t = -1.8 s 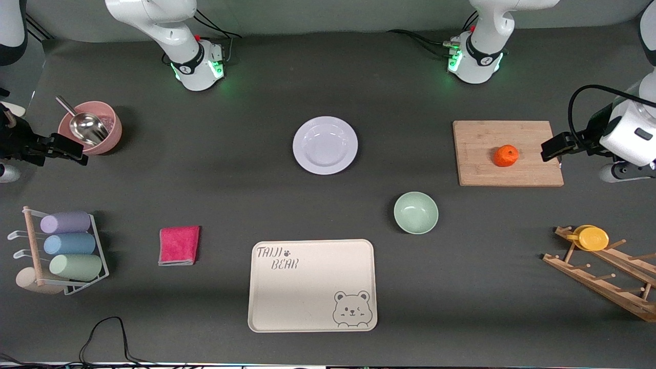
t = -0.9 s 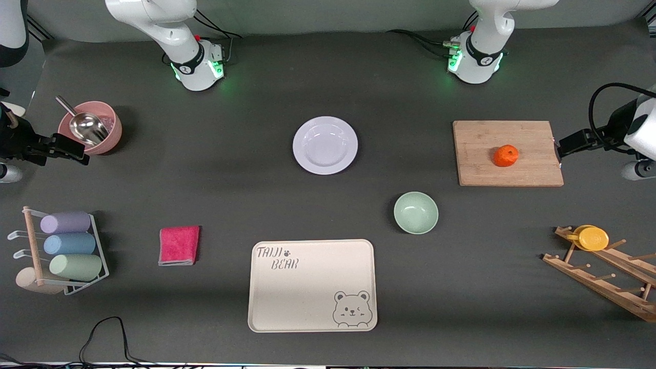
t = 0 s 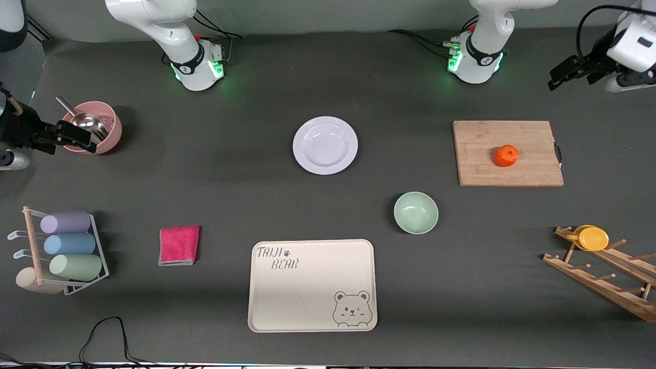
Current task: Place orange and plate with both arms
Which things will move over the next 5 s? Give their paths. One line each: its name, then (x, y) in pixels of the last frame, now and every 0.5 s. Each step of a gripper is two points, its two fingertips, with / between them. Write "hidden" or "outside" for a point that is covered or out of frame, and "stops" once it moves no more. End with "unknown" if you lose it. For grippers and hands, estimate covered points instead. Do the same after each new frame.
orange: (505, 156) (505, 156) (505, 156) (505, 156) (505, 156) (520, 149) (543, 140) (498, 148) (403, 157) (346, 152) (328, 144)
robot's left gripper: (552, 87)/(588, 81) (527, 118)/(559, 114) (502, 143)/(530, 140) (495, 153)/(521, 149) (497, 153)/(515, 151) (504, 147)/(523, 145) (544, 130)/(568, 128) (491, 140)/(516, 137) (387, 156)/(408, 149) (328, 147)/(347, 141) (319, 142)/(336, 137)
robot's right gripper: (56, 151)/(94, 150) (97, 123)/(135, 120) (147, 109)/(181, 105) (192, 104)/(216, 95) (218, 114)/(235, 100) (234, 121)/(244, 105) (248, 133)/(253, 118) (254, 140)/(258, 127) (256, 143)/(260, 132) (258, 142)/(262, 131) (262, 141)/(264, 135)

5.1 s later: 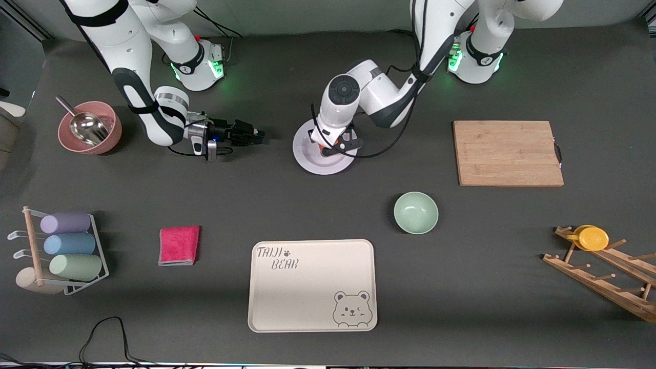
orange: (327, 142) (326, 140) (326, 140) (326, 140) (326, 140) (326, 140) (327, 144) (320, 147) (317, 177) (318, 237) (318, 264)
pale lavender plate: (325, 146) (325, 146) (325, 146) (325, 146) (325, 146) (325, 146) (326, 149) (319, 153) (316, 184) (315, 246) (316, 272)
robot's left gripper: (318, 140)/(335, 135) (314, 135)/(330, 130) (312, 142)/(336, 135) (345, 146)/(373, 137) (452, 162)/(485, 155) (541, 161)/(575, 155) (549, 146)/(588, 140) (555, 139)/(596, 133) (556, 142)/(597, 136) (557, 149)/(596, 143) (560, 151)/(600, 144)
robot's right gripper: (262, 140)/(265, 135) (263, 140)/(265, 135) (264, 140)/(266, 135) (265, 143)/(267, 137) (287, 144)/(289, 139) (299, 144)/(301, 139) (301, 145)/(301, 144) (296, 148)/(296, 147) (283, 176)/(283, 176) (284, 242)/(284, 241) (287, 269)/(287, 269)

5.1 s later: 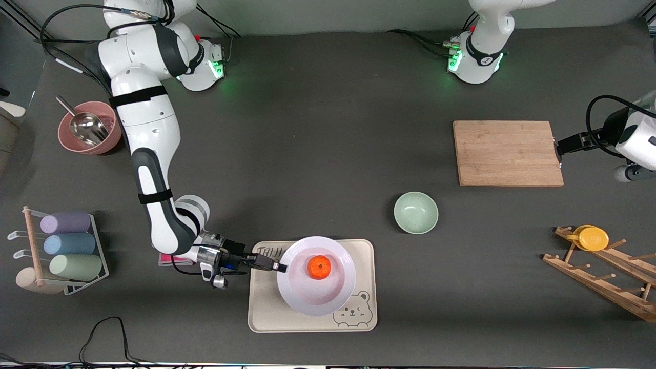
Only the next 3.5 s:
robot's right gripper: (286, 270)/(286, 269) (287, 270)/(287, 269) (284, 268)/(287, 267) (260, 270)/(268, 269) (223, 253)/(236, 250) (153, 207)/(179, 199) (87, 173)/(123, 167) (66, 172)/(105, 167)

